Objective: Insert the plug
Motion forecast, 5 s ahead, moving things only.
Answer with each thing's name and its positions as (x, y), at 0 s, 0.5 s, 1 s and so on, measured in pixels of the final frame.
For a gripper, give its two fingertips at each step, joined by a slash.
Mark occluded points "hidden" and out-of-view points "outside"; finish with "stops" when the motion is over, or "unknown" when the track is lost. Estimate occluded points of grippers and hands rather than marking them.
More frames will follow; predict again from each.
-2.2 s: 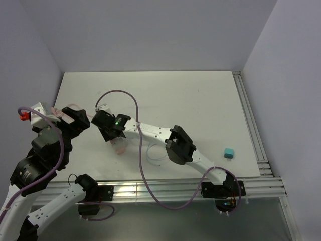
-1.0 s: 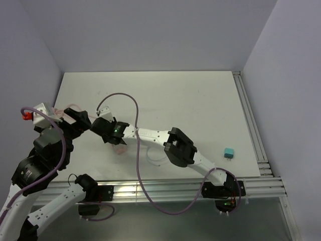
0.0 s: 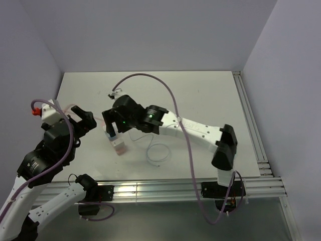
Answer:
teal plug: hidden (229, 154) (229, 154) (228, 153) (224, 149) (207, 138) (168, 119) (151, 115) (143, 115) (143, 118) (142, 121)
robot's left gripper: (72, 122)/(91, 112) (88, 120)/(107, 113) (99, 124)/(117, 119) (101, 126)/(120, 121) (100, 126)/(119, 121) (105, 128)/(122, 125) (128, 128)/(138, 127) (135, 117)/(143, 118) (138, 113)/(145, 115) (142, 109)/(146, 111) (140, 119)/(144, 122)
robot's right gripper: (108, 131)/(123, 123) (192, 122)/(207, 129) (223, 141)/(232, 156) (223, 145)/(232, 159) (225, 146)/(230, 154) (203, 129)/(211, 135) (158, 111)/(165, 116) (149, 107)/(154, 114) (140, 108)/(145, 116) (138, 106)/(147, 114) (146, 120)/(158, 118)

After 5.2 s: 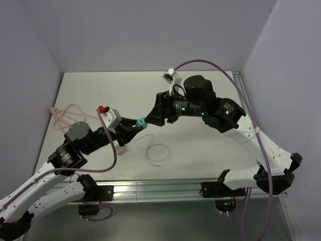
teal plug: (142, 123) (145, 129) (143, 129) hidden hidden hidden hidden hidden hidden hidden hidden
robot's left gripper: (140, 122)/(143, 127) (143, 127)/(145, 132) (142, 125)/(145, 130) (133, 119)/(143, 132) (87, 129)/(105, 122) (67, 136)/(80, 123) (56, 140)/(64, 125) (54, 138)/(62, 124) stops
robot's right gripper: (145, 120)/(154, 115) (139, 126)/(147, 123) (139, 128)/(147, 125) (135, 129)/(143, 126) (121, 133)/(129, 130) (105, 138)/(113, 134) (104, 137)/(112, 133) (107, 140)/(114, 136) (112, 140)/(119, 136) stops

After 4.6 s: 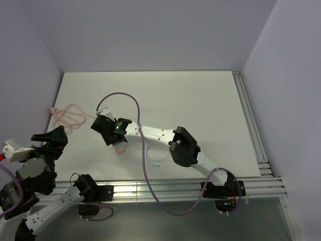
pink power strip: (114, 138) (114, 138) (114, 138) (114, 138) (114, 138) (114, 138) (114, 138) (114, 140) (115, 144) (114, 147) (114, 147)
robot's right gripper: (110, 141)/(117, 137) (110, 141)/(118, 137) (111, 141)/(118, 138) (111, 142)/(118, 139) (112, 142)/(119, 139) (112, 143)/(119, 139) (112, 143)/(119, 139) (111, 141)/(118, 137) (112, 148)/(122, 143) (108, 143)/(118, 137) (111, 142)/(120, 138)

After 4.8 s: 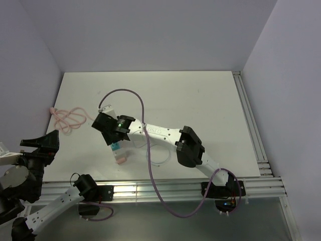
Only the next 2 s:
robot's right gripper: (111, 141)/(120, 136) (111, 147)/(120, 142) (112, 148)/(119, 144) stops

